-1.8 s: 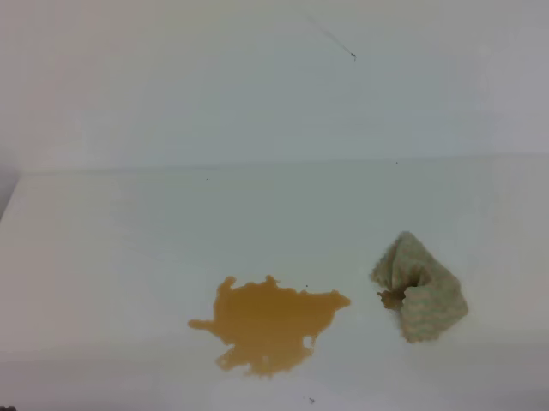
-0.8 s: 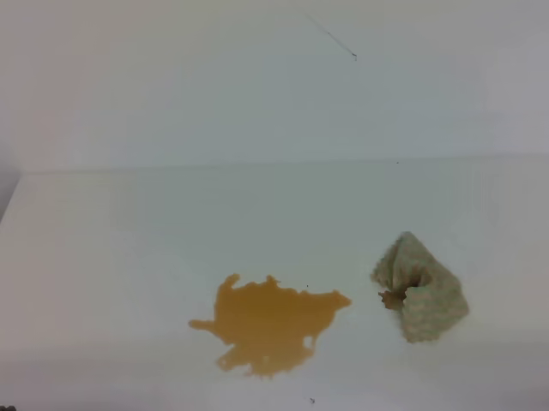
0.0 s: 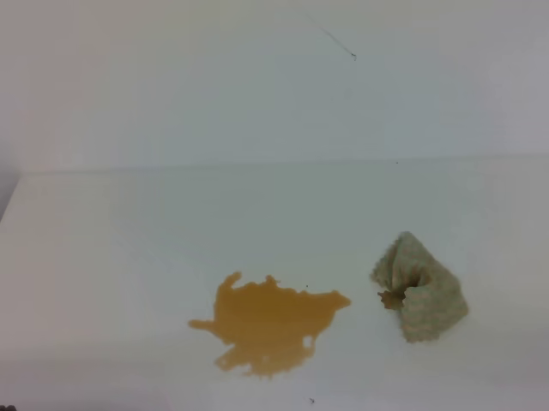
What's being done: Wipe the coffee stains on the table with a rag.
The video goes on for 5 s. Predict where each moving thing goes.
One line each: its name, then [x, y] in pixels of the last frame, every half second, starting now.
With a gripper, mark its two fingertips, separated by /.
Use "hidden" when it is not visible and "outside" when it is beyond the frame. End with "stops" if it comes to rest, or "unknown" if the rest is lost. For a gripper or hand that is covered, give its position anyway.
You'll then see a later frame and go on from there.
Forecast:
green patterned rag: [420, 288] [420, 288] [420, 288] [420, 288] [420, 288] [420, 288] [404, 280] [378, 267] [363, 274] [337, 293] [311, 312]
robot's right gripper: outside outside outside outside [546, 231]/outside [439, 238]/[475, 225] [411, 277]/[451, 263] [408, 289]/[422, 285] [370, 264]/[372, 264] [334, 300]/[337, 299] [311, 308]/[314, 307]

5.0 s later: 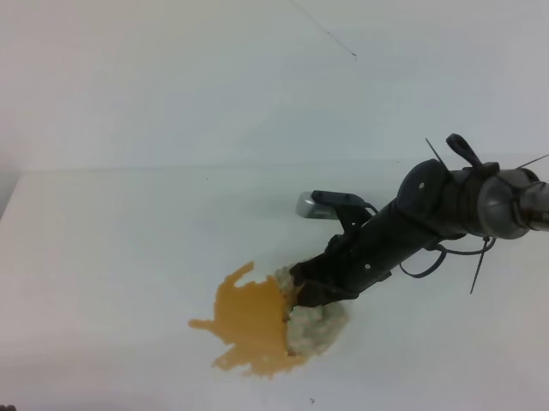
green patterned rag: [311, 312] [304, 315] [293, 322] [291, 323] [253, 301] [246, 346] [249, 326] [254, 329] [258, 336] [259, 338] [263, 345]
robot's right gripper: [311, 308]/[314, 307] [299, 315]/[301, 315] [287, 319]/[289, 318] [281, 313]/[283, 313] [247, 291]/[250, 290] [236, 346]/[238, 344] [220, 323]/[240, 310] [225, 322]/[260, 284] [228, 326]/[257, 289] [236, 340]/[251, 320] [261, 350]/[263, 347]

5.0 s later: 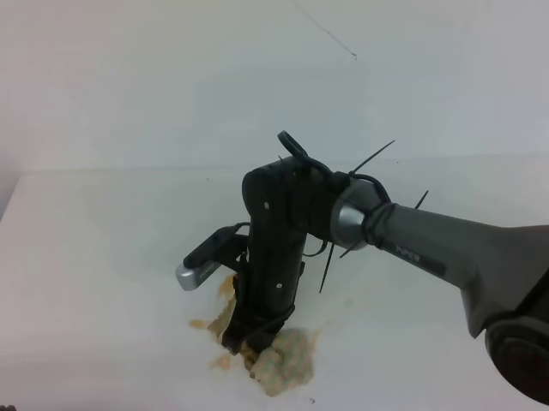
green patterned rag: [263, 345] [298, 312] [262, 320] [226, 329] [247, 297] [266, 264] [256, 248] [247, 233] [222, 266] [266, 230] [274, 213]
robot's right gripper: [261, 350]/[263, 347] [309, 308]/[311, 306] [282, 302]/[284, 300] [212, 338]/[213, 336] [248, 280]/[250, 279] [290, 221]/[292, 220] [353, 157]/[355, 156] [272, 188]/[273, 187] [233, 236]/[234, 235] [282, 206]/[283, 205] [293, 175]/[295, 174]

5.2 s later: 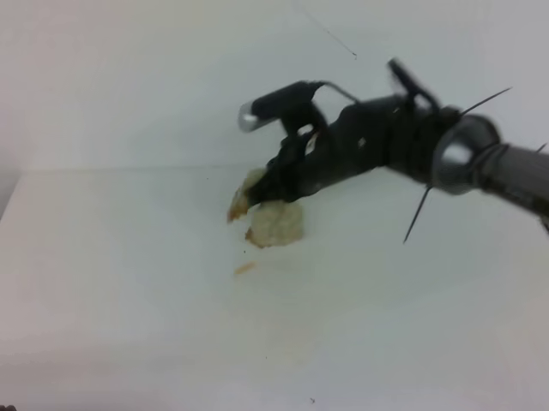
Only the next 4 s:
green patterned rag: [268, 212] [249, 253] [213, 284] [277, 285] [342, 286] [393, 287] stops
robot's right gripper: [270, 184]/[272, 183] [244, 251]/[246, 250] [214, 263]/[216, 262] [305, 179]/[307, 178] [401, 241]/[403, 240] [387, 252]/[417, 245] [415, 177]/[453, 160] outside outside

